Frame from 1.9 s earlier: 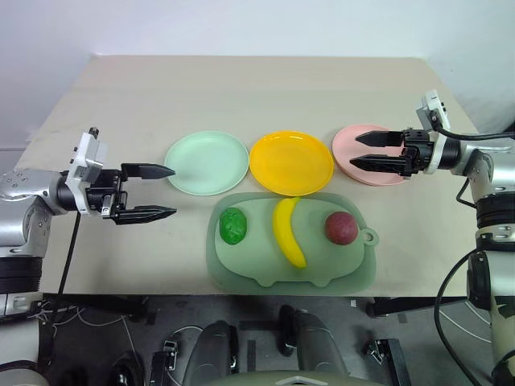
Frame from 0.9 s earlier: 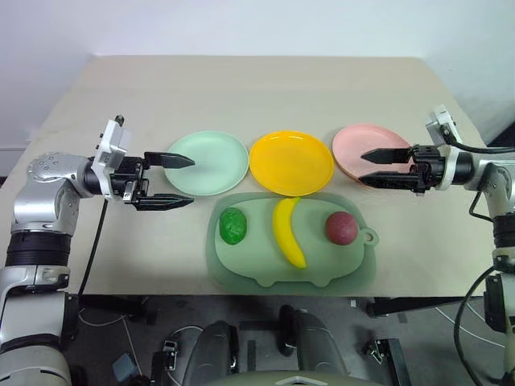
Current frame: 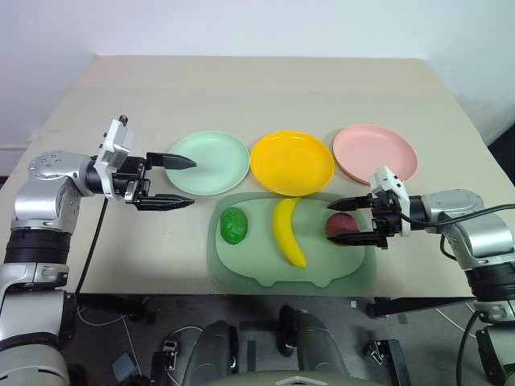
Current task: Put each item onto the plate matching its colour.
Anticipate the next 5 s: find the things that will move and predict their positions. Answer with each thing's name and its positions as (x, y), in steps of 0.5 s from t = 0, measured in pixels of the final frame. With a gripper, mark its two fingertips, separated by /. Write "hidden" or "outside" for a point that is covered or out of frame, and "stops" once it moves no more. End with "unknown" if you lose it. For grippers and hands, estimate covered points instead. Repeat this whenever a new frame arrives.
dark red round fruit: (341, 228) (341, 223) (353, 163) (371, 151) (377, 152) stops
left gripper: (197, 165)/(195, 201) (196, 171)/(193, 208) (199, 179)/(194, 217) (200, 183)/(194, 221) (201, 182)/(195, 220) (202, 179)/(197, 216) (203, 180)/(198, 217) (205, 179)/(200, 216) (205, 176)/(201, 212) stops
right gripper: (327, 207)/(327, 238) (328, 207)/(328, 235) (353, 148)/(336, 167) (375, 131)/(353, 143) (338, 137)/(325, 159) (298, 174)/(293, 203) (291, 192)/(280, 217) (293, 191)/(276, 210) (299, 200)/(279, 212) (307, 205)/(284, 216) (303, 208)/(278, 216)

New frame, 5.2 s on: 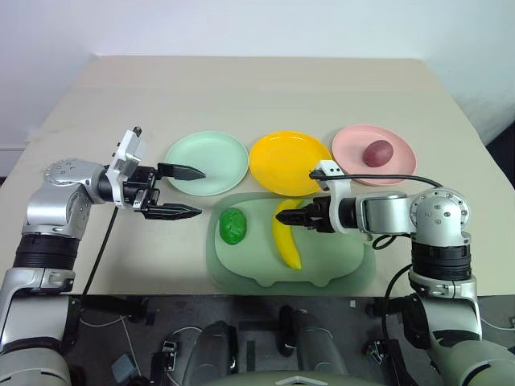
yellow banana: (285, 233) (289, 231) (296, 227) (293, 235) (286, 225) (297, 172) (296, 159) (280, 162) (278, 158) stops
right gripper: (299, 209)/(275, 216) (297, 210)/(274, 217) (298, 212)/(276, 221) (289, 221)/(271, 234) (280, 212)/(264, 228) (296, 160)/(277, 167) (306, 145)/(285, 149) (305, 142)/(282, 148) (327, 118)/(308, 126) (334, 134)/(321, 150) (323, 166)/(319, 195)

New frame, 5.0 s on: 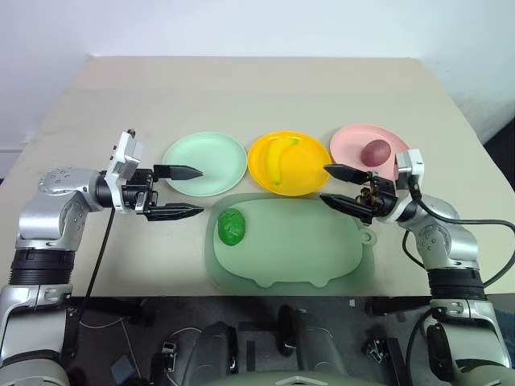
green lime: (233, 226) (233, 226) (233, 226) (233, 226) (234, 227) (235, 229) (231, 220) (205, 173) (185, 153) (193, 157) (200, 161)
left gripper: (203, 174)/(204, 209) (199, 175)/(203, 208) (195, 178)/(201, 209) (207, 192)/(216, 221) (222, 204)/(233, 233) (231, 213)/(246, 243) (227, 207)/(244, 234) (198, 162)/(220, 182) (175, 142)/(200, 156) (175, 133)/(201, 150) (176, 125)/(202, 144)
right gripper: (323, 166)/(319, 195) (311, 185)/(310, 219) (325, 180)/(327, 216) (325, 178)/(326, 212) (325, 175)/(324, 209) (324, 173)/(323, 207) (323, 172)/(323, 207) (322, 173)/(322, 209) stops

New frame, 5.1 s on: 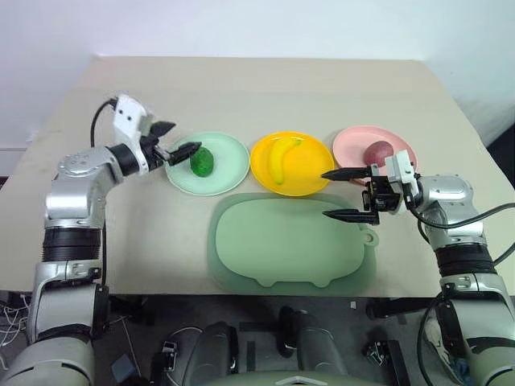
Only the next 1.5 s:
left gripper: (176, 124)/(202, 143) (222, 166)/(238, 195) (241, 169)/(258, 201) (251, 170)/(266, 203)
right gripper: (320, 175)/(322, 212) (319, 171)/(319, 209) (319, 171)/(320, 208) (332, 171)/(331, 207)

